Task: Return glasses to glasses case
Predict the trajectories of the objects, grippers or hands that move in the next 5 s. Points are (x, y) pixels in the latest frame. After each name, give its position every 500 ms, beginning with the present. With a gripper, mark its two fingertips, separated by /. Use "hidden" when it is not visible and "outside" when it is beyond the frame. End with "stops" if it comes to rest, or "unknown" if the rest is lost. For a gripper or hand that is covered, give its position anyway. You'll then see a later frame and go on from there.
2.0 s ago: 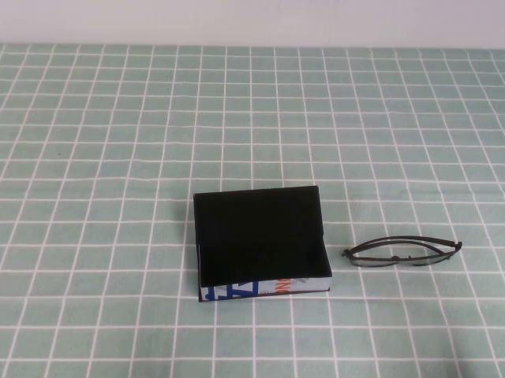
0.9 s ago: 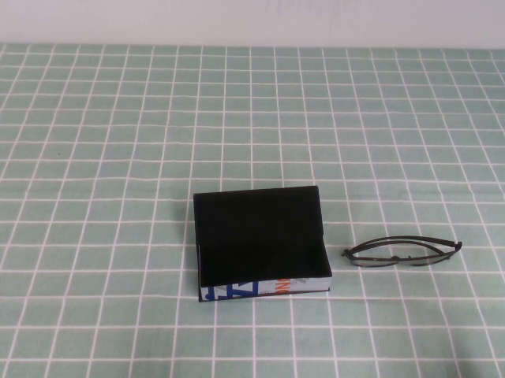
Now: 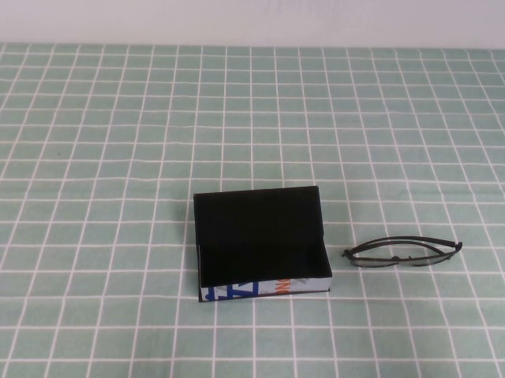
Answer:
robot's right gripper: outside outside outside outside outside (476, 96)/(476, 96) (396, 201)/(396, 201) (404, 227)/(404, 226) (390, 249)/(390, 200) (392, 255)/(400, 210) (408, 263)/(411, 218)

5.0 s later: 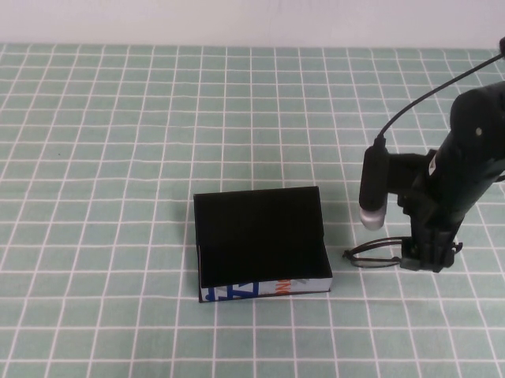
black-framed glasses: (402, 251) (402, 251) (402, 251) (404, 254) (406, 252) (381, 242) (338, 228) (305, 224) (286, 235) (267, 246) (265, 254)
robot's right gripper: (408, 263)/(411, 218) (407, 264)/(408, 220) (403, 272)/(404, 235) (405, 266)/(405, 245) (405, 263)/(406, 246) (401, 242)/(403, 223) (356, 194)/(360, 176) (292, 242)/(294, 223) (268, 246)/(269, 228) (267, 248)/(268, 230) (273, 247)/(271, 228)

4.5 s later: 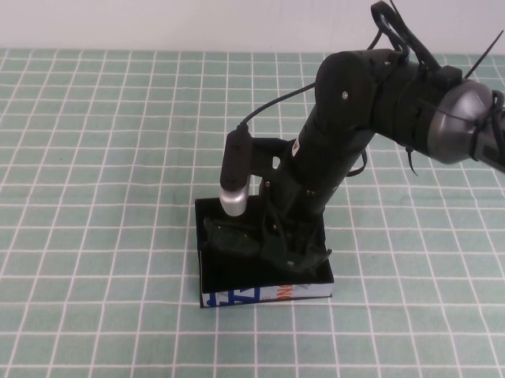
black-framed glasses: (267, 246) (265, 254) (264, 261) (263, 269) (261, 264) stops
robot's left gripper: outside outside outside outside outside outside (4, 148)/(4, 148) (127, 252)/(127, 252) (214, 290)/(214, 290) (244, 295)/(244, 295) (242, 300)/(242, 300)
robot's right gripper: (267, 248)/(268, 230) (273, 247)/(271, 228) (274, 257)/(272, 236) (271, 258)/(269, 234) (260, 200)/(261, 199) (304, 78)/(304, 78) (334, 63)/(334, 63) (300, 114)/(300, 114) (292, 128)/(292, 128) (284, 153)/(284, 153) (284, 156)/(284, 156)

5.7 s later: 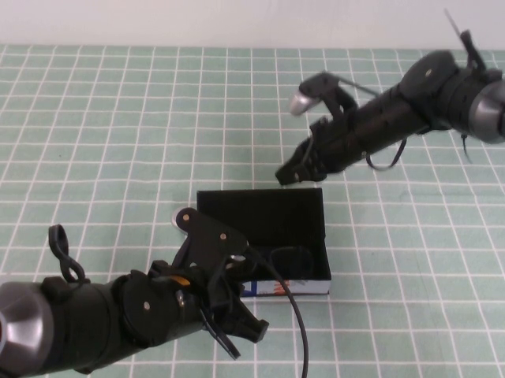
black glasses case with printed side: (263, 243) (264, 248) (264, 248) (265, 248) (266, 249) (265, 252) (263, 260) (263, 262) (264, 258) stops
robot's left gripper: (239, 291)/(239, 291) (238, 291)/(238, 291) (240, 310)/(240, 310) (256, 293)/(256, 293) (254, 301)/(254, 301) (254, 301)/(254, 301) (253, 298)/(253, 298) (252, 297)/(252, 297) (262, 241)/(262, 241) (122, 115)/(122, 115) (47, 189)/(47, 189)
robot's right gripper: (282, 178)/(282, 178) (275, 180)/(275, 180) (280, 178)/(280, 178) (280, 185)/(280, 185) (276, 190)/(276, 190) (248, 212)/(248, 212) (266, 234)/(266, 234) (282, 267)/(282, 267) (276, 207)/(276, 207) (365, 37)/(365, 37) outside

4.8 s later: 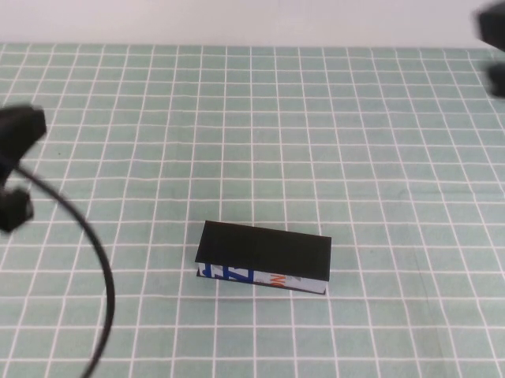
robot's left gripper: (35, 124)/(35, 124) (48, 206)/(48, 206) (45, 194)/(45, 194) (46, 192)/(46, 192) (46, 192)/(46, 192) outside outside outside stops
robot's right gripper: (496, 21)/(497, 21) outside outside outside outside outside outside outside outside outside outside

